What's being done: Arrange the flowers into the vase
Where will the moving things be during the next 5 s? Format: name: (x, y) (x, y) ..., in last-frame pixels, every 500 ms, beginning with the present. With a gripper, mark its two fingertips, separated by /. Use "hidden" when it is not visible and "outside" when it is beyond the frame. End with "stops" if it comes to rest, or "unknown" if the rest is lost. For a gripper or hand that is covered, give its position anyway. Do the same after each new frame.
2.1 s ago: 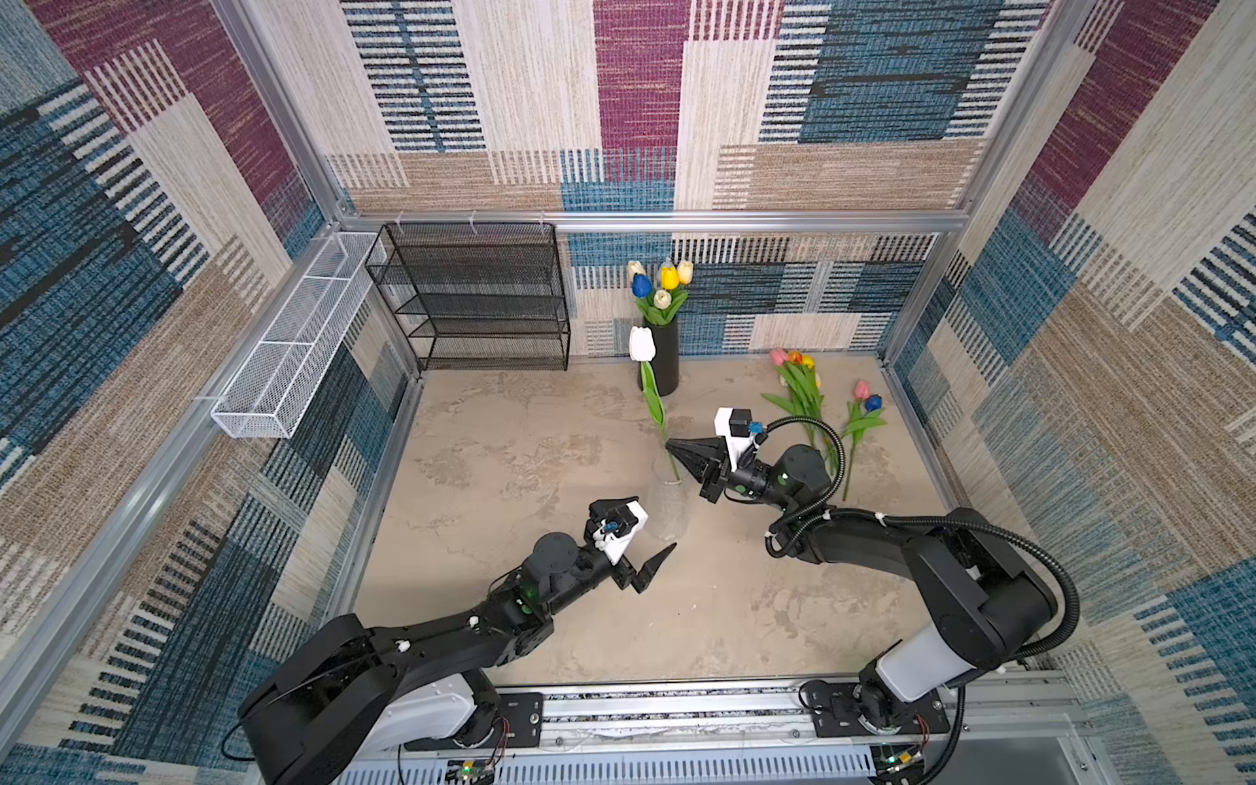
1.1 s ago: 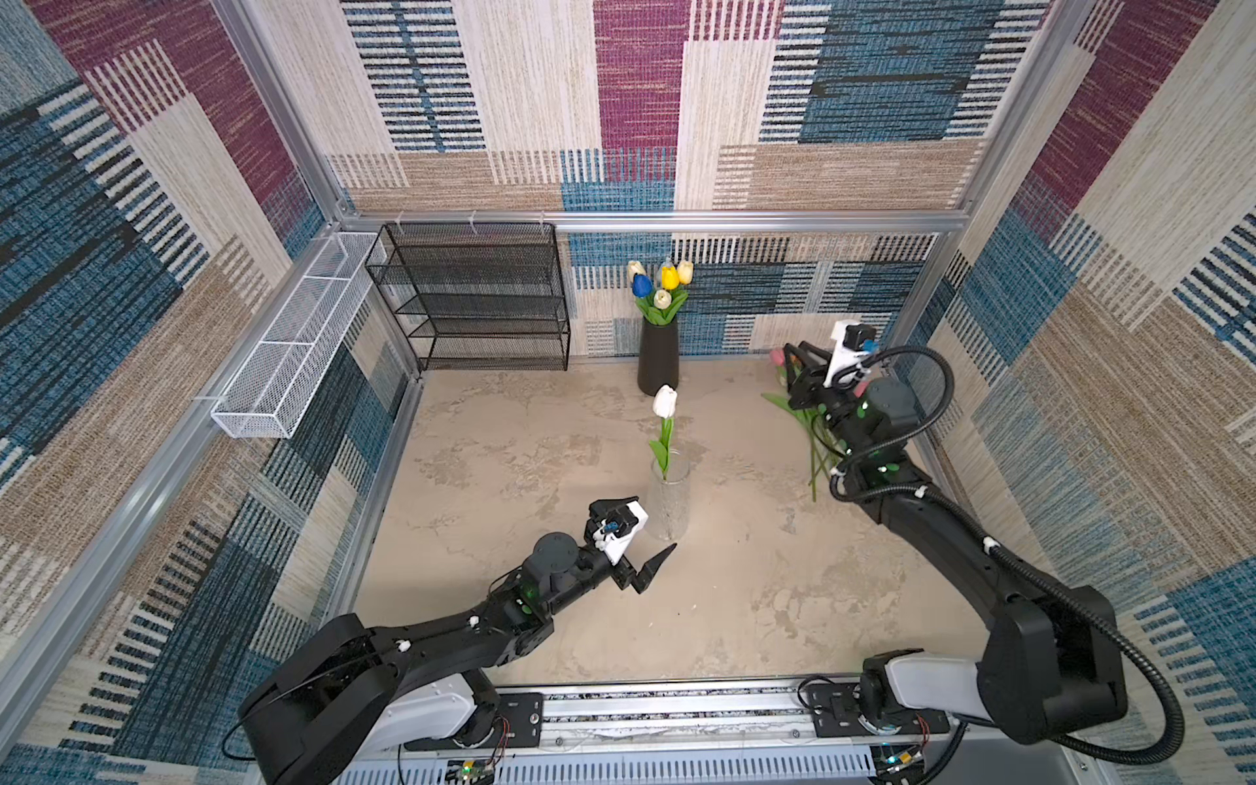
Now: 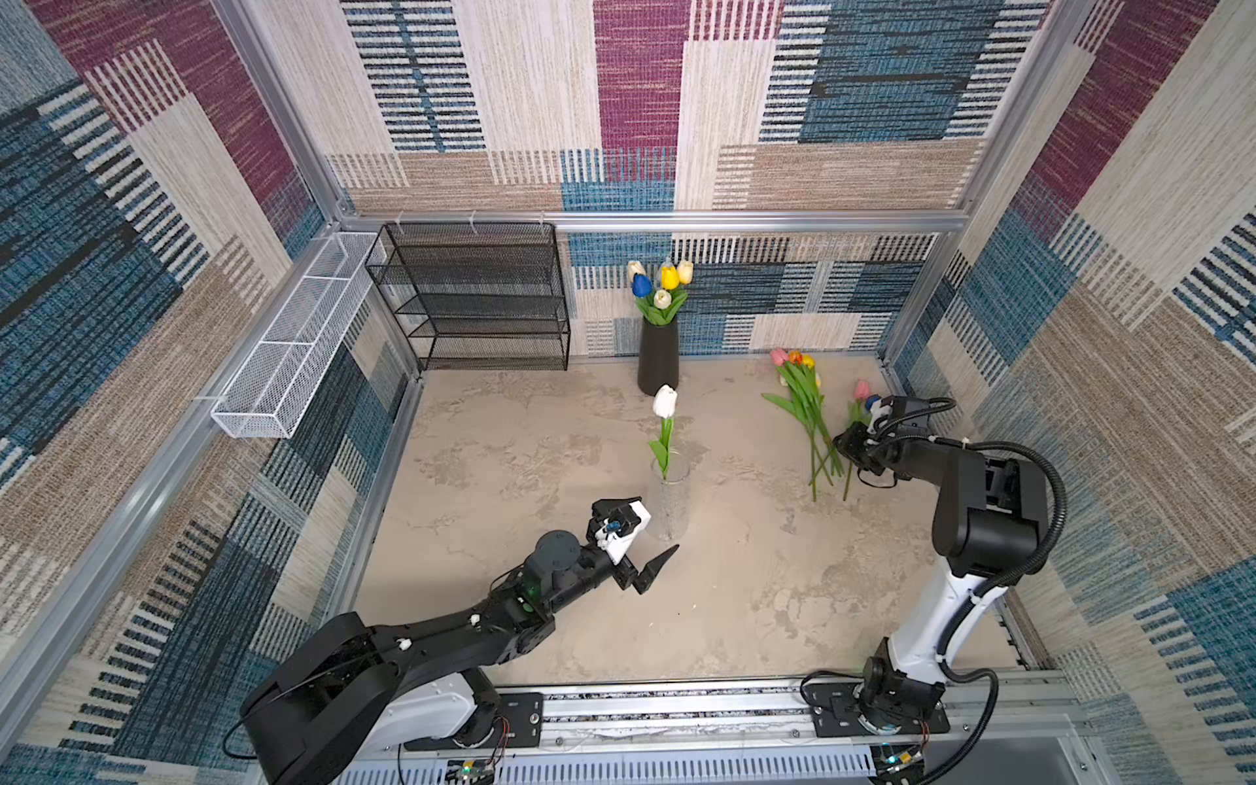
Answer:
pink tulip: (854, 430) (838, 424) (838, 424) (838, 424) (836, 422) (838, 420) (840, 418) (833, 389) (806, 335) (731, 365) (688, 368)
robot's right gripper: (835, 440)/(844, 447) (840, 441)/(841, 441) (845, 431)/(852, 436) (841, 434)/(849, 439) (836, 430)/(845, 434) (832, 431)/(844, 436) (842, 434)/(843, 434) (837, 409)/(839, 410) (805, 374)/(806, 374) (718, 389)/(718, 388) (682, 404)/(682, 404)

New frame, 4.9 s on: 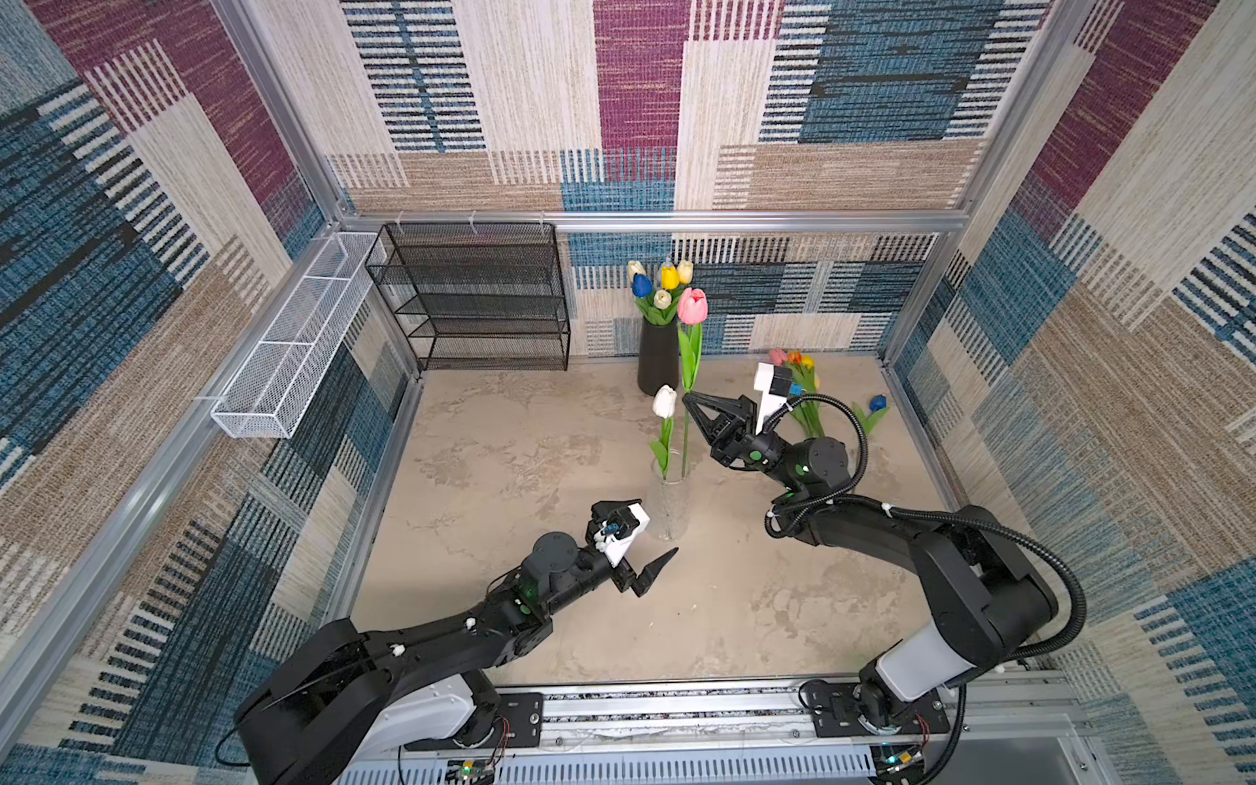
pink tulip: (689, 363) (683, 389) (675, 399) (668, 410) (661, 419) (664, 425) (673, 438) stops
blue tulip: (863, 438) (863, 438) (863, 438) (863, 438) (863, 438) (863, 438) (863, 438) (863, 438) (863, 438) (857, 434) (851, 385)
robot's right gripper: (685, 397)/(685, 396) (683, 418)/(684, 417) (684, 413)/(688, 408) (673, 409)/(678, 405) (683, 415)/(697, 404) (743, 358)/(770, 351) (854, 408)/(877, 419) (860, 439)/(880, 449) (859, 446)/(864, 448) (854, 446)/(855, 446) (852, 399)/(853, 399)

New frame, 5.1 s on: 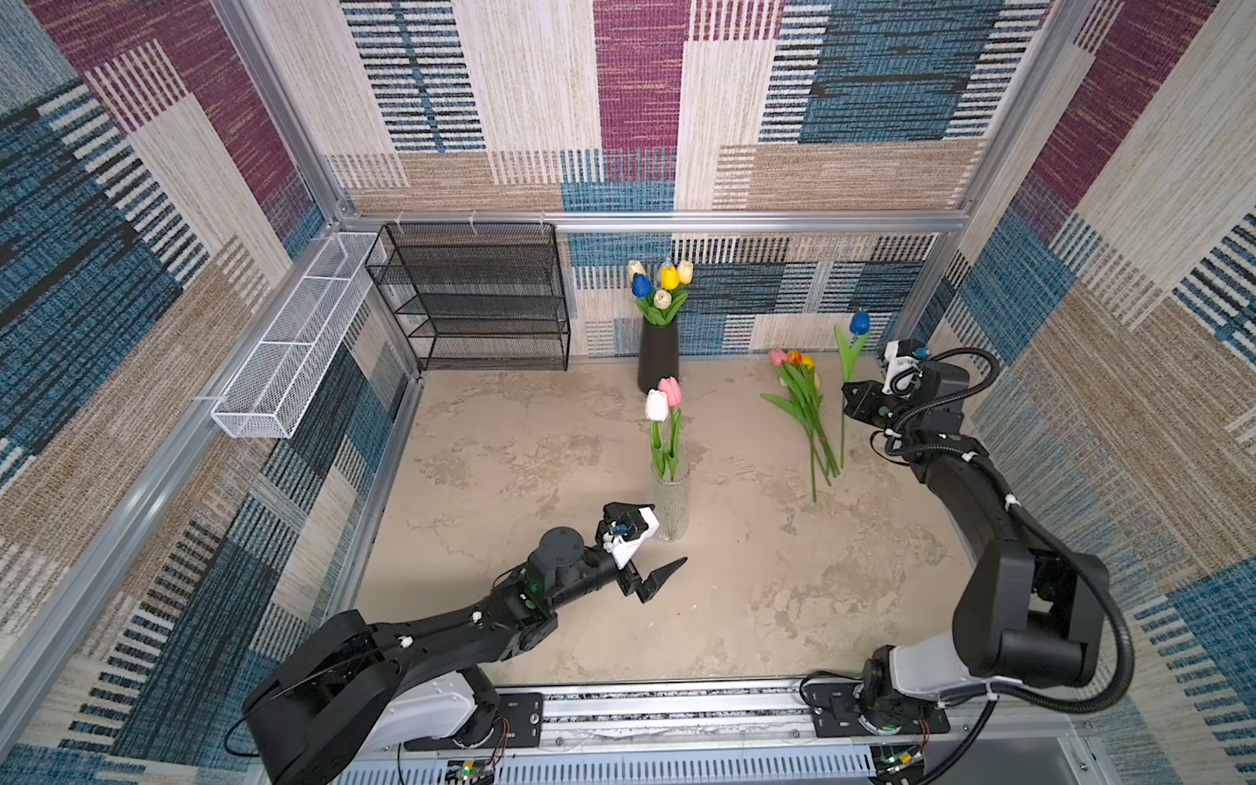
blue tulip: (850, 373) (770, 356) (724, 367) (703, 367) (691, 381) (684, 407) (683, 438) (679, 455) stops
robot's right gripper: (843, 386)/(844, 386) (762, 390)/(762, 389) (717, 400)/(717, 399) (695, 397)/(696, 397) (688, 413)/(688, 412) (683, 432)/(683, 432) (683, 450)/(688, 442) (689, 439)/(697, 429) (685, 435)/(704, 416) (681, 423)/(703, 405) (675, 426)/(702, 401)

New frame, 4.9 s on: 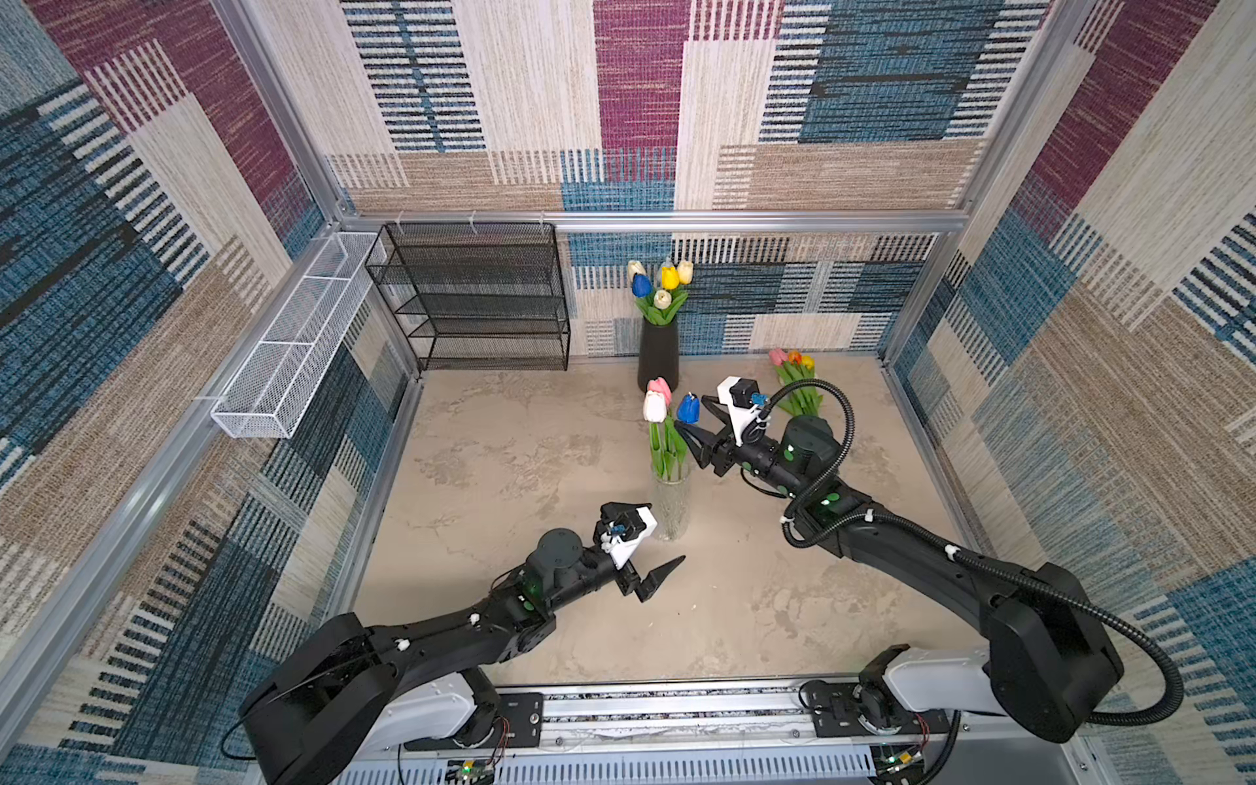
blue tulip: (677, 447) (681, 475) stops
white tulip: (803, 416) (803, 416) (803, 416) (803, 416) (800, 416) (788, 413) (761, 405) (739, 378) (722, 363) (705, 365) (688, 368)
robot's right gripper: (675, 424)/(701, 400) (681, 404)/(719, 376) (783, 335)/(810, 337) (823, 423)/(838, 426) (803, 435)/(816, 438) (793, 436)/(794, 436) (761, 422)/(761, 421) (754, 416)/(755, 416) (737, 397)/(737, 396) (681, 428)/(681, 427) (676, 421)/(676, 420)

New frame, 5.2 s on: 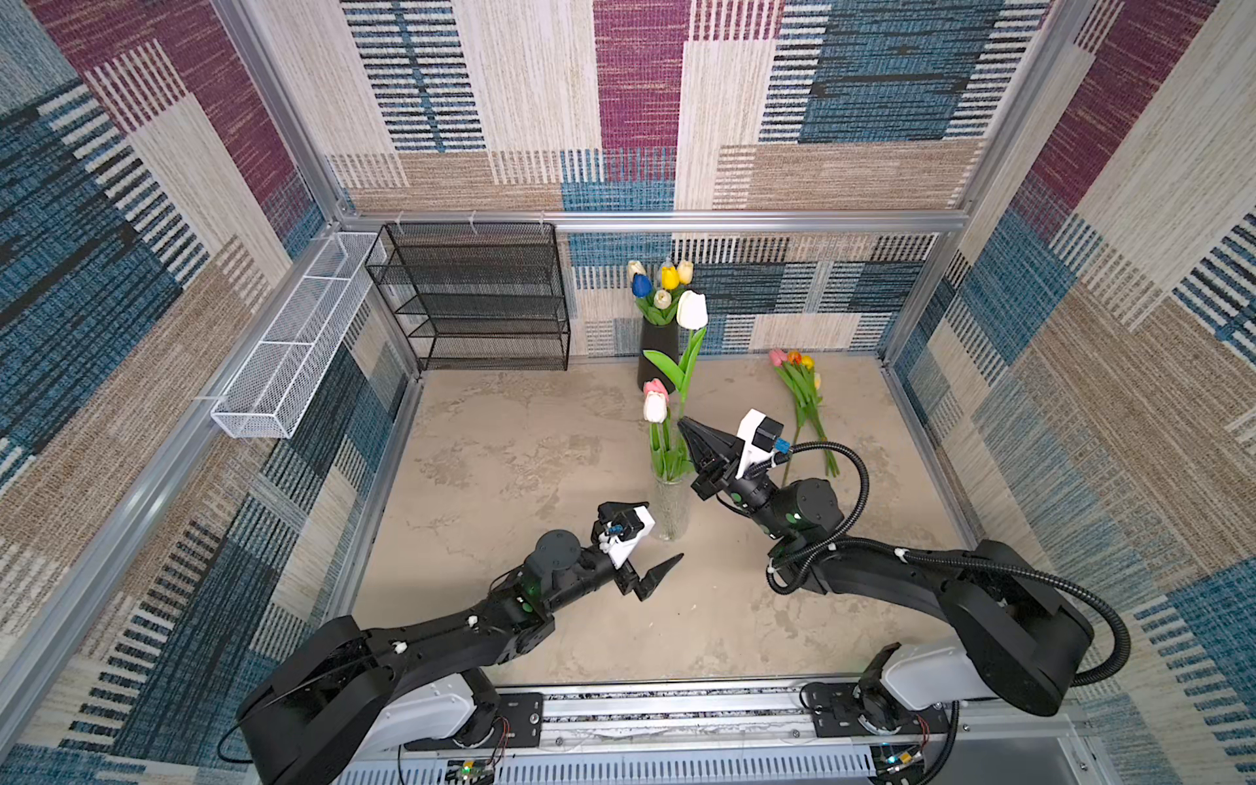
white tulip: (681, 369) (675, 418) (671, 444) stops
bunch of pink and yellow tulips: (807, 402) (807, 402) (807, 402) (807, 402) (807, 402) (807, 402) (807, 400) (810, 372) (815, 335) (773, 349) (728, 372)
robot's left gripper: (648, 506)/(681, 555) (648, 506)/(681, 555) (648, 506)/(681, 555) (648, 506)/(681, 555) (648, 506)/(680, 555) (648, 507)/(681, 556) (649, 506)/(681, 556) (647, 506)/(679, 555) (621, 467)/(668, 506) (566, 457)/(620, 479) (580, 488)/(626, 519)
robot's right gripper: (680, 422)/(681, 421) (674, 424)/(677, 421) (669, 425)/(685, 408) (707, 378)/(735, 358) (819, 372)/(844, 377) (807, 424)/(830, 426) (809, 433)/(820, 433) (813, 423)/(816, 423) (818, 380)/(822, 381) (757, 425)/(760, 422) (713, 444)/(715, 439)

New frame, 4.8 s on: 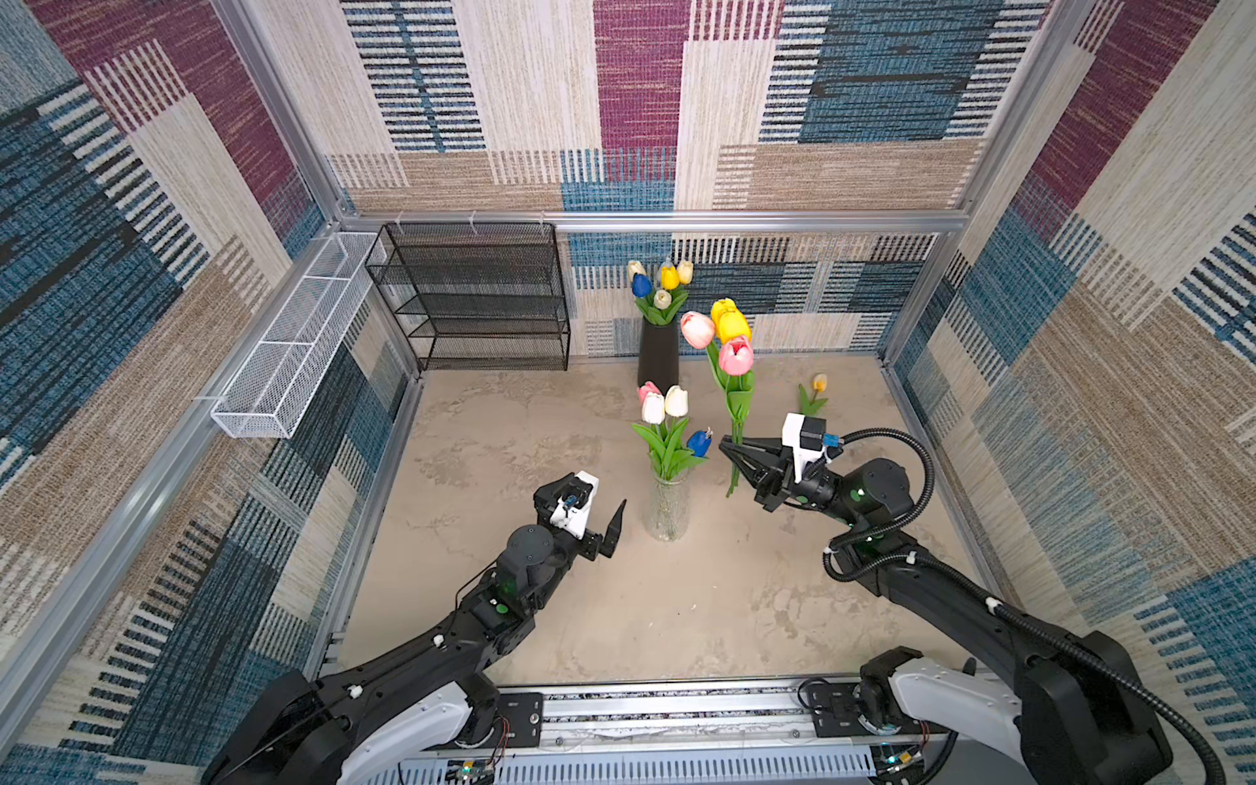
bunch of pink and yellow tulips: (730, 379) (724, 363) (695, 359) (685, 365) (653, 422) (652, 440) stops
robot's left gripper: (574, 475)/(624, 502) (593, 504)/(634, 538) (599, 500)/(639, 538) (600, 500)/(639, 539) (601, 501)/(640, 540) (603, 502)/(642, 542) (604, 501)/(642, 542) (610, 506)/(647, 549) stops
robot's right gripper: (721, 444)/(723, 440) (710, 434)/(712, 430) (679, 428)/(681, 424) (673, 429)/(675, 425) (659, 455)/(673, 436) (676, 444)/(699, 415) (791, 338)/(827, 332) (810, 431)/(827, 437) (792, 431)/(808, 435) (790, 426)/(807, 431) (794, 428)/(795, 428)

